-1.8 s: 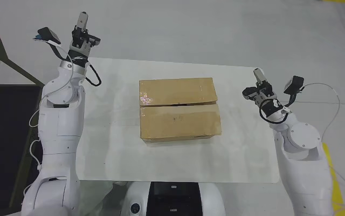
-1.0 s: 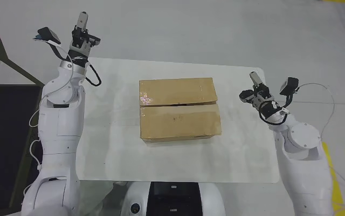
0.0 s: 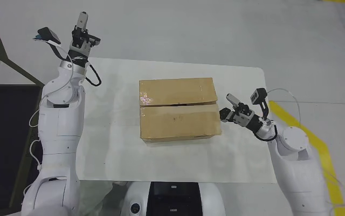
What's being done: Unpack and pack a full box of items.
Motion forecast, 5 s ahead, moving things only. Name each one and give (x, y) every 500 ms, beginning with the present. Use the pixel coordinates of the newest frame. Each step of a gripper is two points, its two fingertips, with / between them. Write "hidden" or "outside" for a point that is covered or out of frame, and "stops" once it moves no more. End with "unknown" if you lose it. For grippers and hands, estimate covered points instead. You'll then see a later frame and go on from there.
robot's right gripper: (228, 94)/(219, 112) (223, 98)/(214, 115) (223, 101)/(212, 116) (228, 104)/(212, 117) (228, 119)/(211, 127) (220, 142)/(208, 145) (209, 155)/(204, 158) (203, 152)/(202, 160) (198, 145)/(203, 154) (208, 145)/(205, 154) (217, 119)/(208, 133)

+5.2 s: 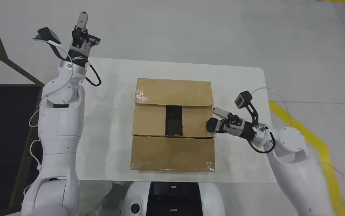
robot's right gripper: (215, 109)/(207, 124) (212, 94)/(205, 112) (211, 86)/(203, 105) (211, 72)/(200, 91) (211, 57)/(200, 77) (211, 56)/(200, 77) (204, 48)/(197, 70) (207, 32)/(201, 59) (203, 35)/(201, 62) (201, 41)/(201, 68) (203, 37)/(200, 64)

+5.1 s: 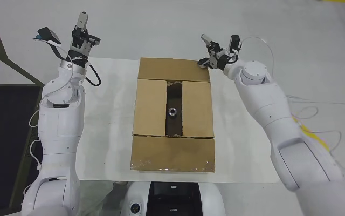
robot's left gripper: (94, 32)/(84, 13) (94, 32)/(84, 13) (94, 32)/(84, 13) (94, 32)/(84, 13) (94, 32)/(84, 13) (108, 50)/(97, 31) (115, 69)/(100, 53) stops
robot's right gripper: (203, 33)/(200, 61) (195, 33)/(190, 61) (180, 67)/(181, 88) (180, 73)/(182, 95) (180, 73)/(182, 95) (162, 93)/(171, 110) (158, 105)/(169, 120) (157, 108)/(168, 122) (157, 113)/(170, 126) (157, 112)/(166, 128) (157, 112)/(161, 127)

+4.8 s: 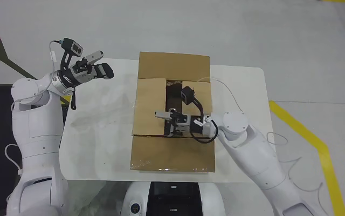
robot's left gripper: (115, 68)/(100, 53) (114, 68)/(99, 53) (103, 58)/(76, 42) (116, 68)/(96, 50) (114, 81)/(103, 63) (119, 89)/(111, 69) (121, 90)/(115, 72) (121, 86)/(116, 69) (122, 81)/(113, 63) (143, 82)/(143, 65) (156, 83)/(162, 66)
robot's right gripper: (156, 113)/(163, 128) (150, 113)/(152, 127) (125, 116)/(132, 128) (104, 122)/(117, 132) (115, 110)/(126, 122) (144, 103)/(149, 114) (150, 105)/(154, 116) (151, 106)/(154, 116) (159, 109)/(160, 119) (176, 123)/(174, 129) (179, 135)/(179, 140)

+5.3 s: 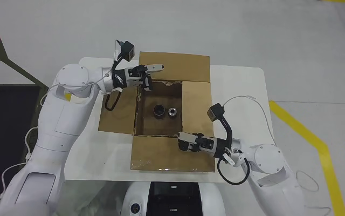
robot's left gripper: (156, 83)/(162, 66) (167, 88)/(180, 73) (179, 93)/(197, 83) (183, 95)/(202, 86) (191, 88)/(203, 75) (196, 87)/(206, 73) (174, 75)/(178, 62) (142, 70)/(141, 56) (119, 71)/(110, 56) (105, 62)/(93, 41) (98, 57)/(84, 33)
robot's right gripper: (179, 135)/(179, 140) (177, 144)/(177, 149) (173, 157)/(175, 160) (170, 153)/(173, 158) (173, 141)/(177, 149) (194, 123)/(191, 130) (215, 121)/(207, 124) (236, 107)/(228, 114) (234, 102)/(227, 112) (230, 96)/(228, 108) (221, 96)/(222, 110)

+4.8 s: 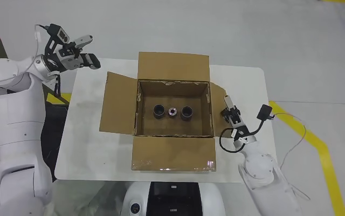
robot's left gripper: (102, 59)/(89, 36) (97, 56)/(81, 33) stops
robot's right gripper: (226, 96)/(226, 109) (218, 95)/(221, 110) (221, 93)/(222, 108) (194, 89)/(206, 97) (160, 106)/(186, 105) (159, 114)/(188, 104) (159, 114)/(188, 104) (167, 118)/(193, 102) (172, 118)/(196, 100) (176, 116)/(195, 102) (177, 114)/(193, 104)

